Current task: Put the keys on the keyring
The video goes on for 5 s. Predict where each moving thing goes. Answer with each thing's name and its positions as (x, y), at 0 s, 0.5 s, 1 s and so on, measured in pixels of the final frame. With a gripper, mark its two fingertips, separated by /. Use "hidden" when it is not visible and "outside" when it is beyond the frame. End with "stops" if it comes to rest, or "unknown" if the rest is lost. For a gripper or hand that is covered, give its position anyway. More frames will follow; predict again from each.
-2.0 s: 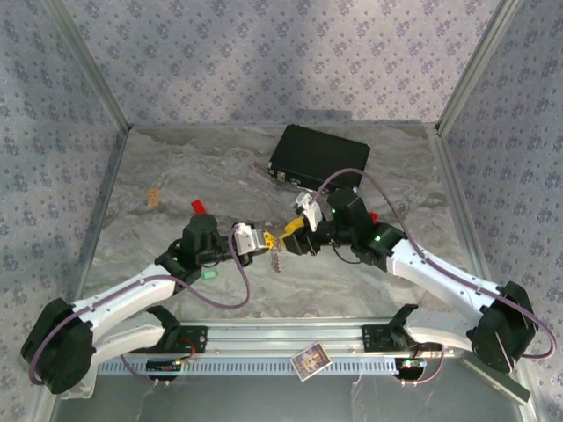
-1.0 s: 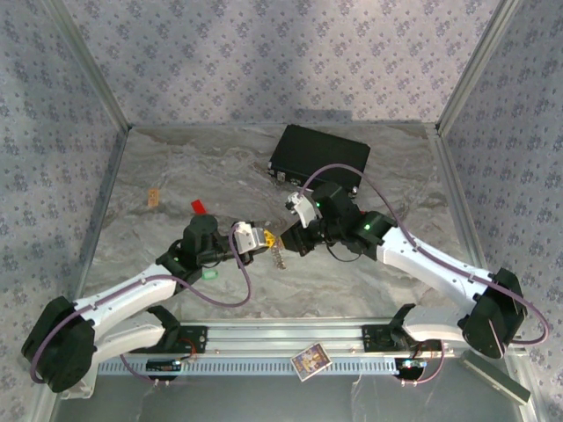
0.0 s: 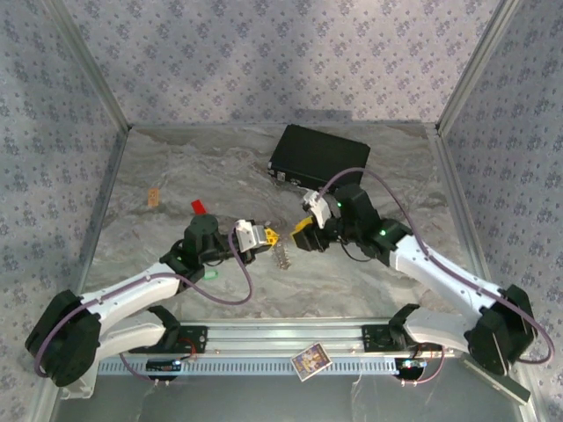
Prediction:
robot's right gripper: (291, 236)/(296, 230) (285, 241)/(287, 231) (282, 239)/(283, 233) (282, 241)/(282, 240) (283, 240)/(283, 240) (290, 237)/(291, 229) (285, 241)/(286, 232) (284, 239)/(285, 236) (285, 239)/(285, 239) (284, 238)/(284, 238) (283, 241)/(283, 232)

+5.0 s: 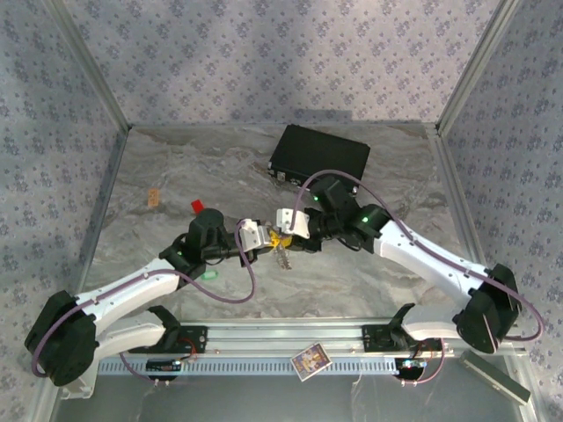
robot's right gripper: (283, 241)/(283, 232) (289, 235)/(294, 226) (284, 241)/(290, 236) (286, 238)/(287, 238) (285, 239)/(287, 238) (292, 244)/(296, 233) (287, 243)/(288, 236) (285, 243)/(285, 243) (287, 236)/(287, 236) stops

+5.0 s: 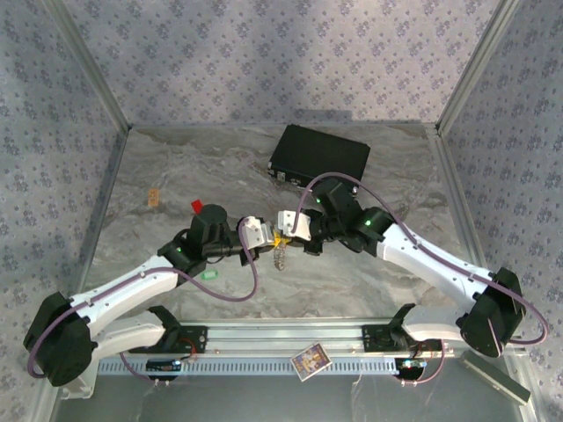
robot's right gripper: (283, 238)/(283, 238) (296, 234)/(299, 225) (300, 240)/(304, 232) (297, 233)/(306, 229) (292, 239)/(300, 235) (287, 237)/(292, 235) (288, 237)/(288, 237) (291, 237)/(291, 237) (298, 239)/(304, 233) (293, 252)/(298, 240) (284, 250)/(288, 237)

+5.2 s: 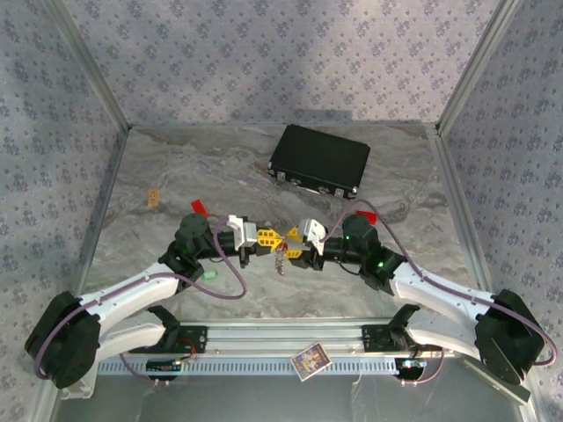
metal disc with keyrings: (280, 250) (277, 250) (287, 255) (282, 247) (287, 249) (274, 237) (240, 221) (271, 235) (282, 239) stops
robot's left gripper: (281, 239)/(281, 240) (282, 240)/(282, 240) (281, 241)/(281, 241) (281, 241)/(281, 241) (276, 225)/(280, 239) (215, 194)/(229, 202) (179, 199)/(200, 202) (183, 200)/(202, 202) (187, 201)/(205, 203) (195, 203)/(213, 206) (210, 202)/(227, 204)
robot's right gripper: (283, 252)/(287, 237) (279, 250)/(281, 242) (287, 244)/(287, 243) (292, 240)/(292, 240) (295, 233)/(295, 233) (272, 221)/(272, 220) (247, 210)/(247, 210) (289, 248)/(289, 248) (310, 251)/(310, 251) (322, 251)/(325, 244) (307, 238)/(314, 232)

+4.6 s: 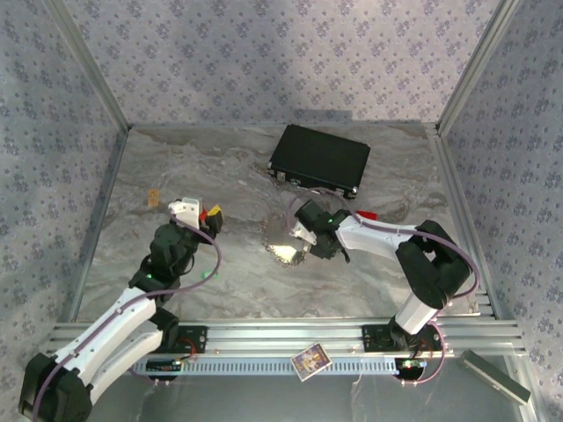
metal disc with keyrings: (285, 239) (285, 239) (285, 239) (285, 239) (285, 238) (284, 236) (282, 236) (278, 236) (274, 240) (272, 246) (276, 252)
robot's left gripper: (198, 204)/(217, 207) (212, 203)/(229, 205) (217, 206)/(233, 206) (217, 204)/(233, 204) (217, 204)/(233, 204) (217, 204)/(233, 204) (223, 197)/(235, 201) (236, 203)/(241, 206) (252, 220)/(257, 228) (265, 234)/(268, 243) (263, 238)/(265, 244)
robot's right gripper: (324, 247)/(328, 239) (305, 242)/(313, 237) (303, 258)/(311, 254) (302, 258)/(308, 255) (303, 256)/(306, 254) (305, 255)/(305, 255) (289, 227)/(289, 227) (278, 223)/(278, 222) (272, 231)/(272, 231) (272, 236)/(272, 236) (276, 241)/(276, 240)

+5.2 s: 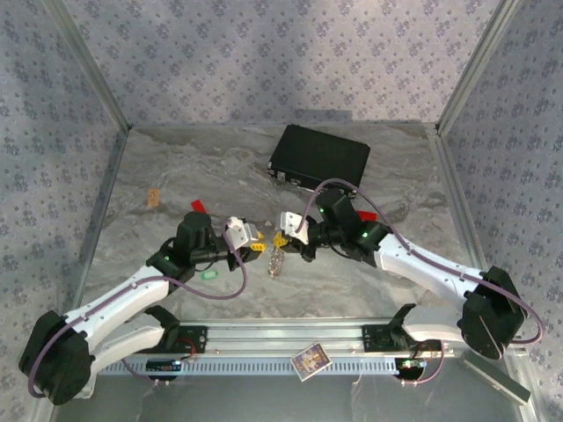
robot's left gripper: (264, 239)/(266, 245) (269, 242)/(271, 248) (270, 244)/(271, 250) (269, 245)/(271, 252) stops
robot's right gripper: (275, 243)/(275, 242) (272, 247)/(272, 247) (272, 248)/(272, 247) (274, 247)/(274, 247) (273, 249)/(273, 248) (271, 248)/(271, 248) (285, 245)/(286, 233) (279, 248)/(280, 239) (276, 249)/(276, 248) (275, 250)/(275, 249) (279, 251)/(279, 242)

